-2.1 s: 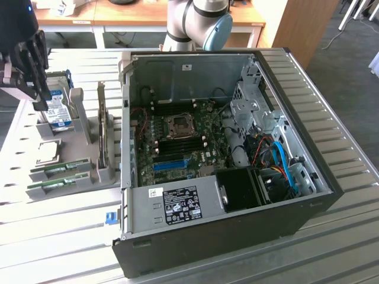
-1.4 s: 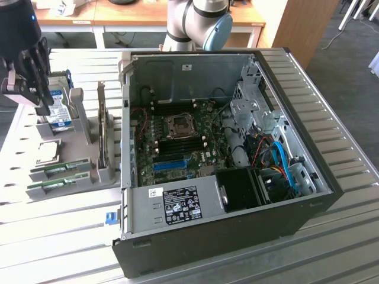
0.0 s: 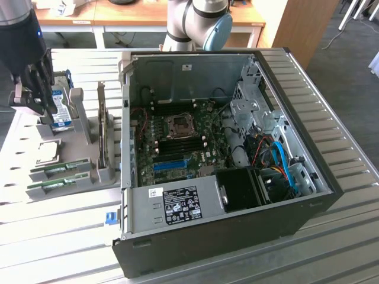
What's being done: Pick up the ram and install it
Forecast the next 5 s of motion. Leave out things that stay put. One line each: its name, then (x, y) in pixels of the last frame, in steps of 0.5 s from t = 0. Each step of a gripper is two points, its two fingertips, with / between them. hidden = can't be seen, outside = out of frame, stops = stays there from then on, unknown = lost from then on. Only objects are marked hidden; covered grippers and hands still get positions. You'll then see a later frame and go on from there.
black robot gripper: (47, 123)/(53, 112) (49, 126)/(55, 115) (51, 129)/(56, 118) (52, 133)/(57, 121) (53, 135)/(59, 124) (55, 139)/(60, 128) (56, 142)/(61, 130) (57, 144)/(62, 133) stops

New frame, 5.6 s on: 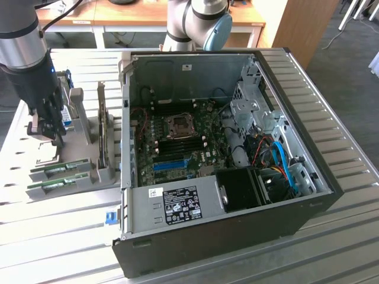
black robot gripper: (58, 145)/(63, 134) (58, 145)/(63, 134) (57, 147)/(62, 135) (56, 150)/(61, 139) (55, 154)/(61, 143) (54, 158)/(60, 147) (54, 162)/(59, 150) (53, 165)/(58, 153) (54, 166)/(59, 154) (55, 167)/(60, 155) (56, 170)/(61, 158)

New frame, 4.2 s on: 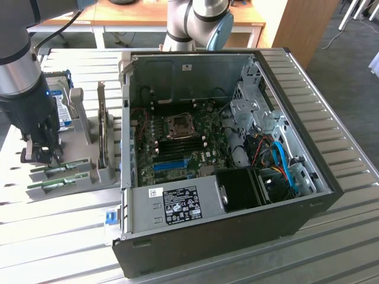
black robot gripper: (54, 166)/(59, 154) (56, 168)/(60, 156) (57, 171)/(62, 159) (57, 172)/(62, 159) (57, 173)/(62, 161) (57, 174)/(62, 161) (58, 175)/(62, 162) stops

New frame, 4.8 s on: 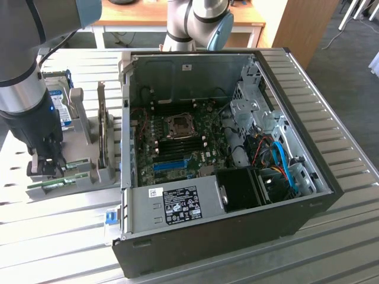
black robot gripper: (59, 177)/(63, 164) (59, 177)/(63, 164) (59, 178)/(63, 165) (59, 179)/(63, 166) (60, 180)/(64, 167) (60, 181)/(64, 169) (61, 182)/(64, 170) stops

